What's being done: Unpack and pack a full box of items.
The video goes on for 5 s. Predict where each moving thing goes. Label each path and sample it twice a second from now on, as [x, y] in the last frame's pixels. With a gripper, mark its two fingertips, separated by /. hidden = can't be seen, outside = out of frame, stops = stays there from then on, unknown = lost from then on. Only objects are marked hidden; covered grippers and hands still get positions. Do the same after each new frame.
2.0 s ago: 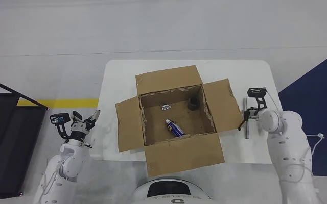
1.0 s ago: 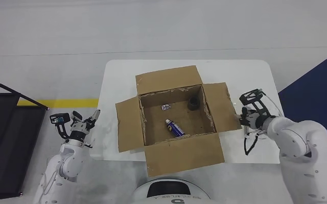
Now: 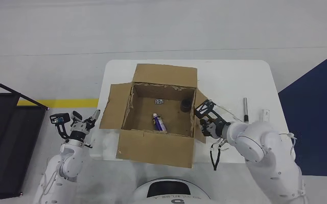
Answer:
small silver blister pack: [159, 101] [159, 101] [159, 101] hidden hidden hidden hidden hidden hidden hidden [243, 124]
robot's right gripper: [198, 125]/[201, 122] [206, 112]/[223, 101] [185, 118]/[206, 92] [149, 116]/[155, 101] [152, 106]/[157, 94] [158, 104]/[162, 95] [161, 103]/[163, 97] [159, 100]/[159, 100] [161, 97]/[161, 97] [213, 88]/[213, 88] [249, 129]/[249, 129]

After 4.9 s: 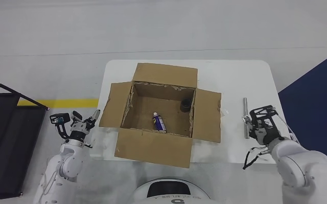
small silver blister pack: [246, 120] [233, 133] [229, 134] [230, 135] [230, 135] hidden hidden hidden hidden hidden hidden
blue spray can: [159, 123] [159, 123] [159, 123] [159, 123] [159, 123] [159, 123] [159, 123] [159, 123] [158, 120] [160, 108] [191, 98]
robot's right gripper: [250, 121]/[251, 121] [236, 133]/[236, 133] [232, 134]/[233, 134] [230, 123]/[244, 118] [192, 114]/[205, 100] [158, 125]/[167, 111] [154, 123]/[164, 112] [152, 127]/[168, 111] [157, 122]/[163, 116] [142, 109]/[148, 103] [184, 88]/[192, 82]

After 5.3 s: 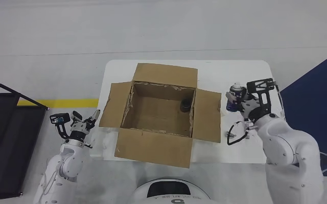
blue spray can: [234, 97] [237, 115] [232, 115] [232, 116] [234, 117] [242, 117] hidden hidden hidden [242, 117] [242, 117]
robot's right gripper: [229, 91]/[238, 90] [233, 110]/[242, 110] [228, 111]/[236, 111] [226, 112]/[234, 112] [224, 112]/[240, 113] [220, 99]/[242, 94] [185, 111]/[203, 94] [167, 115]/[178, 100] [169, 108]/[179, 96] [175, 107]/[184, 97] [169, 115]/[176, 104]

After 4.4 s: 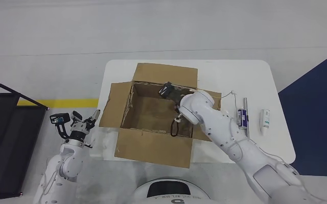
robot's right gripper: [175, 107]/[184, 97] [173, 112]/[181, 102] [167, 112]/[175, 100] [178, 104]/[186, 94] [179, 106]/[186, 98] [184, 102]/[186, 100] [176, 102]/[176, 102] [183, 99]/[185, 97] [186, 100]/[189, 95] [180, 106]/[185, 98] [183, 108]/[189, 97]

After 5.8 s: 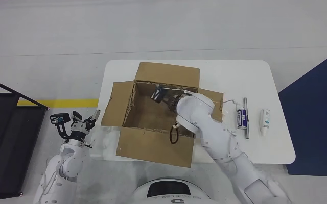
dark cylindrical cup: [175, 105] [205, 99] [235, 93] [262, 114] [289, 135] [283, 134] [276, 134] stops
robot's right gripper: [176, 101]/[176, 100] [217, 88]/[218, 87] [243, 88]/[243, 88] [267, 104]/[267, 104] [299, 132]/[299, 132] [285, 131]/[286, 131] [277, 132]/[289, 134] [286, 128]/[314, 134] [284, 128]/[318, 136] [284, 128]/[318, 136] [281, 131]/[312, 137]

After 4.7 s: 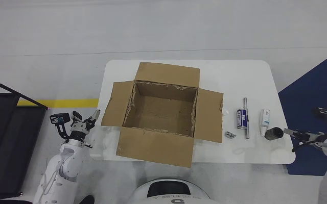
dark cylindrical cup: [274, 134] [274, 134] [277, 133] [280, 132] [279, 125] [278, 130] [217, 105] [180, 109] [173, 113] [174, 112] [175, 110]
robot's right gripper: [283, 129]/[316, 136] [281, 131]/[302, 135] [278, 132]/[293, 134] [284, 135]/[284, 135] [285, 126]/[285, 126] [282, 129]/[282, 129] [218, 103]/[218, 103] [182, 105]/[182, 105] [176, 108]/[176, 108] [176, 108]/[176, 108] [165, 109]/[187, 93]

